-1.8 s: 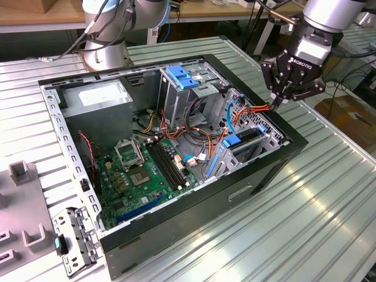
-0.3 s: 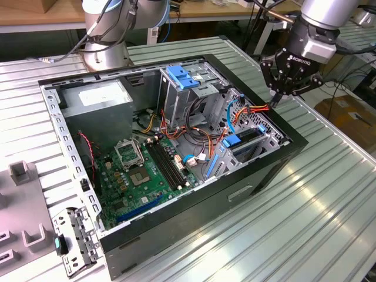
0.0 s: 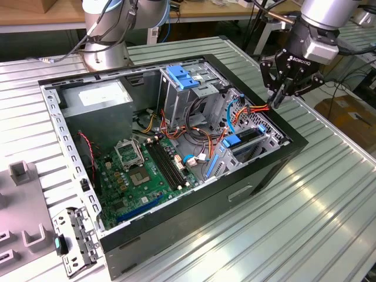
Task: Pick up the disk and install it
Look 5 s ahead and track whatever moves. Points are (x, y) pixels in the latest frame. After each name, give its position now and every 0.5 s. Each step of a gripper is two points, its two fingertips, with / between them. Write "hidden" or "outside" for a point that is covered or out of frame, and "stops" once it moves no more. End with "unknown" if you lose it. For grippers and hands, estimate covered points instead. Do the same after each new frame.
gripper: (272, 102)/(275, 103) (268, 103)/(278, 105) (267, 104)/(277, 105) (271, 104)/(273, 104) (271, 104)/(273, 104) (270, 104)/(273, 104) (269, 104)/(272, 105) (268, 105)/(271, 105) (267, 105)/(270, 106) stops

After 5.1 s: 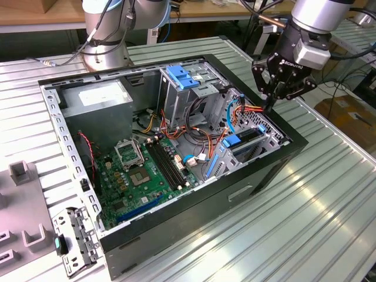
gripper: (265, 106)/(268, 107) (265, 106)/(268, 107) (265, 106)/(267, 107) (262, 107)/(265, 109) (261, 108)/(264, 109) (261, 108)/(263, 110) (257, 109)/(259, 111) stops

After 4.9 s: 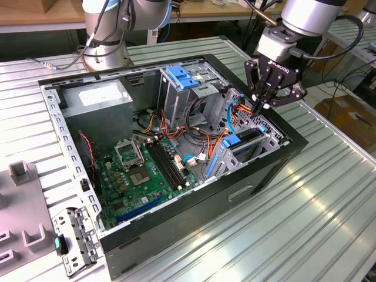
gripper: (256, 110)/(259, 112) (255, 110)/(258, 112) (254, 111)/(256, 113) (255, 114)/(257, 115) (255, 115)/(257, 117) (254, 117)/(256, 119) (253, 119)/(255, 121) (253, 120)/(255, 122) (253, 121)/(255, 123) stops

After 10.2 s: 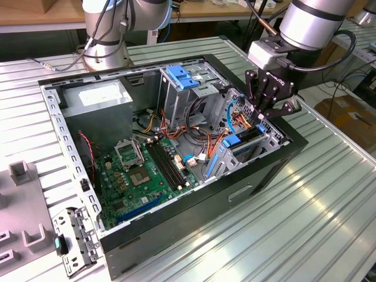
gripper: (255, 121)/(255, 122) (251, 123)/(251, 123) (251, 123)/(251, 123) (255, 111)/(255, 111) (250, 104)/(250, 104) (247, 99)/(247, 99) (242, 95)/(243, 95) (241, 93)/(242, 93) (239, 91)/(244, 94) (237, 89)/(246, 96) (235, 88)/(244, 94)

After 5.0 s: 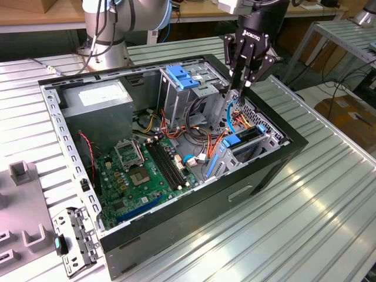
gripper: (235, 88)/(244, 94) (236, 91)/(245, 96) (237, 93)/(246, 99) (236, 96)/(245, 101) (237, 98)/(246, 103) (241, 102)/(244, 104) (242, 103)/(245, 105) (243, 105)/(248, 107) (246, 107)/(249, 109) (245, 108)/(247, 109) (241, 109)/(243, 110)

